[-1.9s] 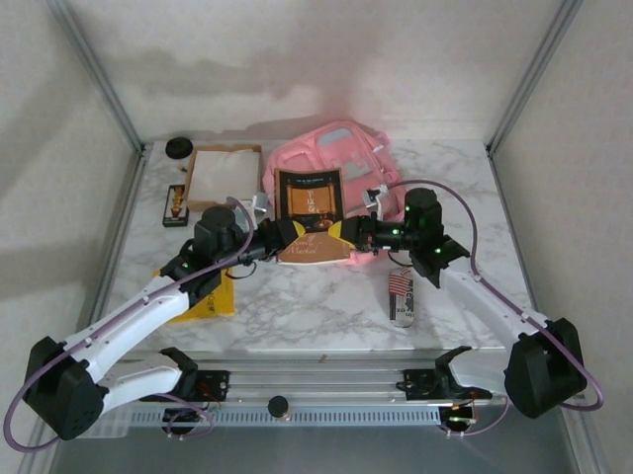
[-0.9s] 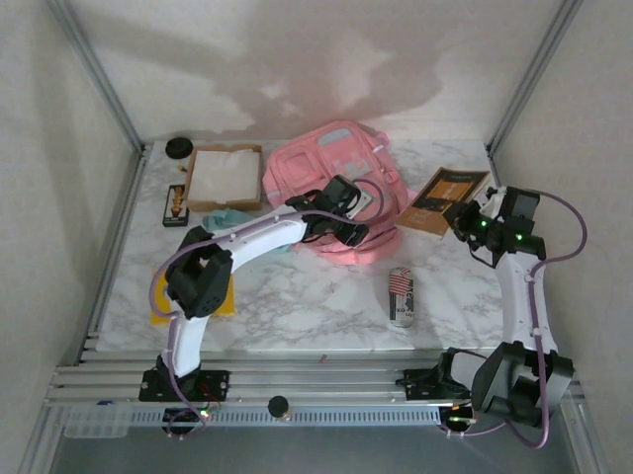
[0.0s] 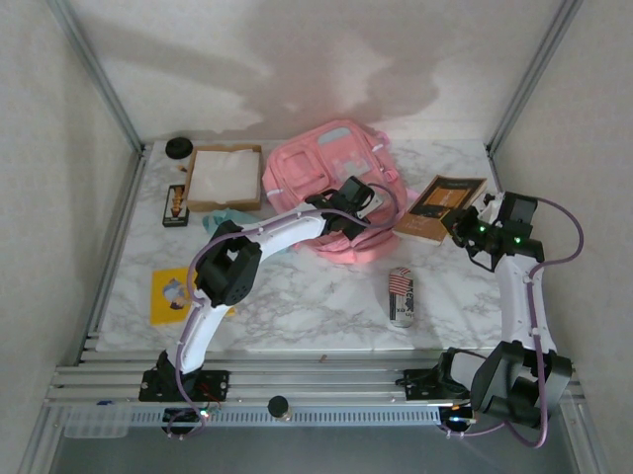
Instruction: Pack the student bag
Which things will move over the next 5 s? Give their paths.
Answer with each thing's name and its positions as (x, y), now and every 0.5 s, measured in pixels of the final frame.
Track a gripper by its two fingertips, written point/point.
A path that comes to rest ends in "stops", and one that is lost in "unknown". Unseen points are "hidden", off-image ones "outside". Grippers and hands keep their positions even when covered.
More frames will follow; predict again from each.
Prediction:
brown and black book: (439, 209) (426, 212) (357, 217) (353, 207) (348, 204) hidden hidden hidden hidden hidden hidden
pink backpack: (336, 192) (337, 195) (338, 203) stops
robot's left gripper: (356, 218)/(357, 219) (338, 174)/(339, 174) (336, 181)/(336, 182) (338, 183)/(339, 183) (339, 184)/(339, 184) (341, 187)/(341, 187) (346, 186)/(346, 187) (325, 203)/(348, 208) (215, 269)/(238, 246) (162, 316)/(173, 281) (137, 297)/(148, 264)
robot's right gripper: (442, 220)/(443, 223) (431, 224)/(433, 227) (366, 228)/(367, 230) (358, 206)/(375, 219) (341, 236)/(358, 249) (354, 210)/(366, 220) (356, 206)/(372, 218) (398, 213)/(420, 226) (287, 258)/(312, 255) (262, 261)/(283, 257) (267, 263)/(290, 259)

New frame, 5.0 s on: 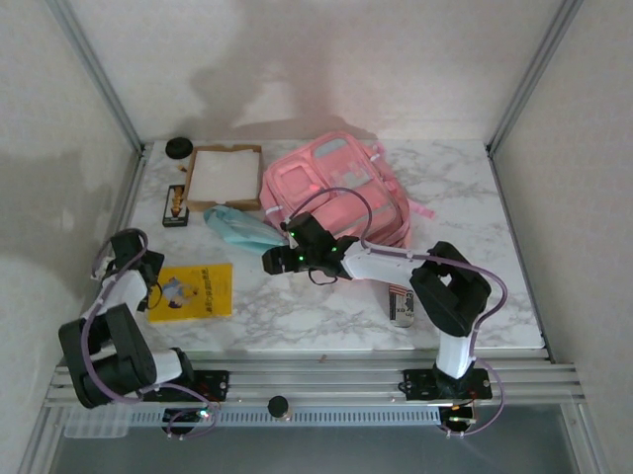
yellow picture book: (190, 292) (194, 291) (213, 293) (225, 293) (225, 293) (225, 293) (224, 293) (220, 293) (220, 292) (225, 290) (226, 288)
light blue pencil pouch: (245, 230) (245, 230) (255, 236) (259, 240) (257, 241) (256, 243) (255, 242) (252, 239) stops
robot's left gripper: (137, 298)/(148, 264) (153, 278)/(173, 250) (213, 245)/(240, 226) (182, 295)/(205, 267) (187, 312)/(206, 288) (190, 313)/(207, 292) (191, 312)/(207, 293) (191, 311)/(207, 293) (192, 309)/(207, 292) (196, 303)/(210, 286) (196, 303)/(210, 287)
robot's right gripper: (267, 263)/(290, 259) (281, 260)/(304, 257) (290, 267)/(313, 265) (251, 282)/(271, 280) (253, 297)/(276, 293) (247, 311)/(272, 307) (243, 308)/(265, 304) (235, 303)/(250, 300) (236, 296)/(249, 294) (236, 298)/(254, 295) (239, 297)/(248, 295)

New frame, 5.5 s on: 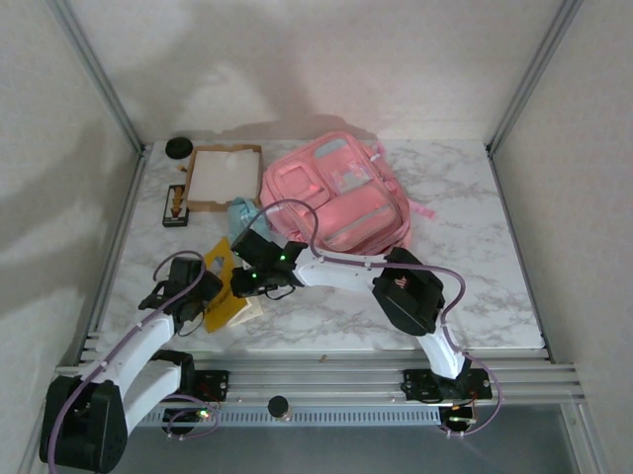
yellow picture book: (226, 286) (249, 253) (273, 219) (292, 193) (305, 191) (316, 186) (384, 186) (452, 189) (454, 193) (455, 197) (450, 199)
robot's left gripper: (196, 302)/(212, 283) (161, 246)/(185, 217) (234, 232)/(252, 211) (289, 224)/(295, 215) (301, 217)/(302, 215) (312, 216)/(314, 214) (312, 208)/(331, 204) (353, 230)/(374, 247) (358, 226)/(372, 239) (363, 228)/(368, 233) (355, 207)/(355, 207)
robot's right gripper: (236, 291)/(239, 291) (233, 267)/(235, 266) (292, 215)/(294, 215) (313, 206)/(314, 207) (323, 209)/(333, 218) (329, 208)/(332, 213) (385, 196)/(387, 198) (450, 206)/(451, 209) (451, 211)/(453, 214) (451, 211)/(453, 214) (446, 215)/(447, 218)

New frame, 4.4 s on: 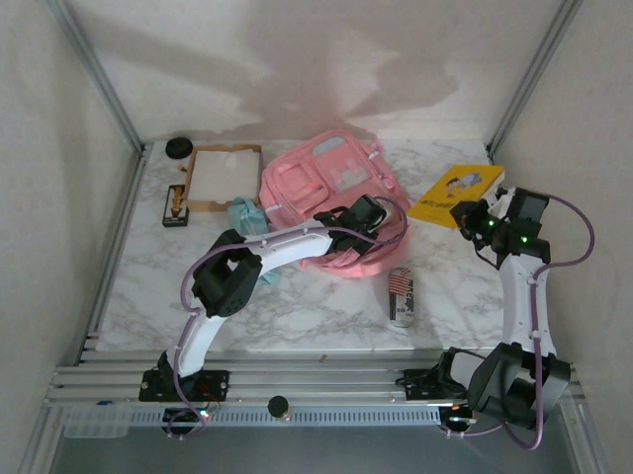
yellow picture book: (456, 197) (451, 198) (402, 217) (354, 226) (338, 217) (341, 213) hidden hidden hidden hidden hidden
robot's left gripper: (361, 227)/(368, 234) (359, 216)/(360, 216) (335, 182)/(335, 182) (330, 185)/(331, 185) (325, 188)/(326, 188) (326, 188)/(327, 188) (333, 189)/(333, 190) (361, 204)/(362, 204) (293, 198)/(315, 196) (252, 230)/(271, 221) (251, 232)/(269, 222)
robot's right gripper: (451, 211)/(453, 214) (448, 212)/(450, 216) (419, 228)/(422, 231) (364, 240)/(366, 242) (343, 210)/(356, 224) (342, 243)/(351, 250) (348, 212)/(351, 214) (390, 243)/(397, 247) (332, 267)/(348, 269) (302, 277)/(316, 281) (306, 268)/(312, 270)

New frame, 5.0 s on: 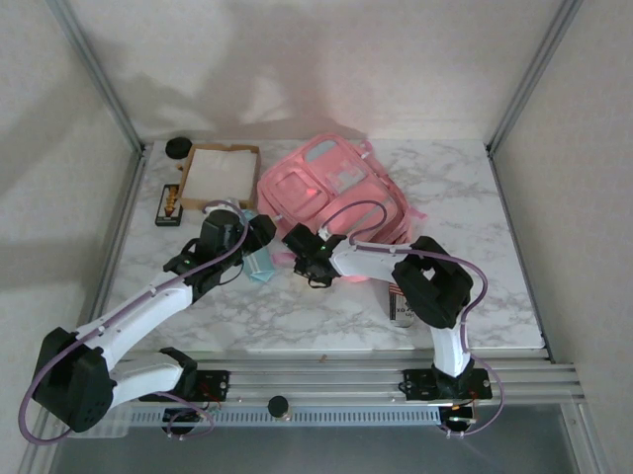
pink backpack: (334, 204) (334, 204) (334, 204) (334, 204) (331, 203) (325, 202) (323, 201) (322, 201) (317, 203) (313, 206) (313, 206)
shallow cardboard box with white lining: (219, 177) (219, 177) (219, 177) (219, 177) (219, 177) (219, 177) (219, 177) (219, 177) (214, 171) (210, 166) (210, 166)
robot's left gripper: (251, 232)/(269, 222) (259, 239)/(274, 226) (287, 254)/(296, 241) (309, 243)/(309, 243) (297, 237)/(297, 236) (282, 233)/(289, 220) (316, 268)/(323, 252) (323, 261)/(323, 261) (279, 241)/(279, 241) (262, 249)/(272, 230) (317, 269)/(325, 249)
robot's right gripper: (307, 268)/(312, 270) (308, 264)/(309, 265) (310, 260)/(311, 261) (312, 262)/(313, 262) (343, 267)/(344, 267) (353, 265)/(354, 266) (345, 266)/(346, 266) (350, 266)/(351, 266) (373, 248)/(374, 248) (352, 255)/(352, 255) (352, 259)/(353, 259)

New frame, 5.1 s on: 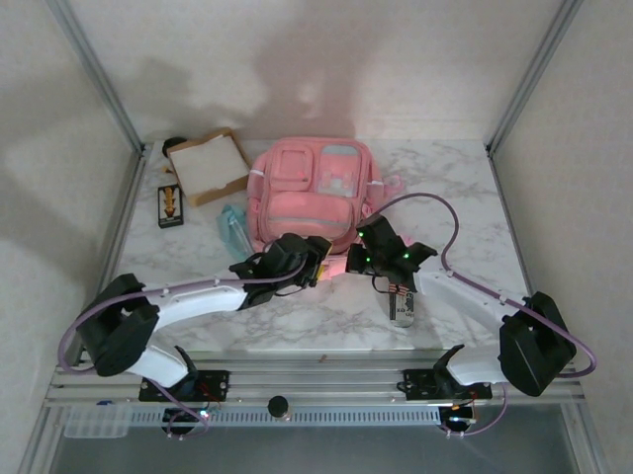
pink backpack: (313, 206) (314, 207) (314, 207) (315, 209) (317, 210) (314, 209) (304, 205) (304, 205) (304, 205) (320, 210) (333, 214)
light blue pencil pouch: (242, 243) (243, 243) (243, 243) (242, 243) (240, 244) (235, 241) (224, 230) stops
robot's left gripper: (323, 265)/(330, 247) (340, 265)/(343, 252) (346, 261)/(346, 261) (341, 257)/(342, 256) (341, 268)/(341, 267) (331, 262)/(332, 261) (290, 259)/(294, 256) (311, 237)/(324, 229) (323, 232)/(337, 226) (341, 226)/(356, 220) (361, 236)/(376, 231)
robot's right gripper: (352, 259)/(352, 259) (353, 262)/(354, 262) (361, 259)/(362, 260) (383, 230)/(383, 230) (408, 203)/(409, 204) (402, 205)/(403, 206) (368, 215)/(379, 216) (353, 195)/(367, 202) (352, 194)/(354, 196) (369, 192)/(370, 192) (379, 200)/(379, 201)

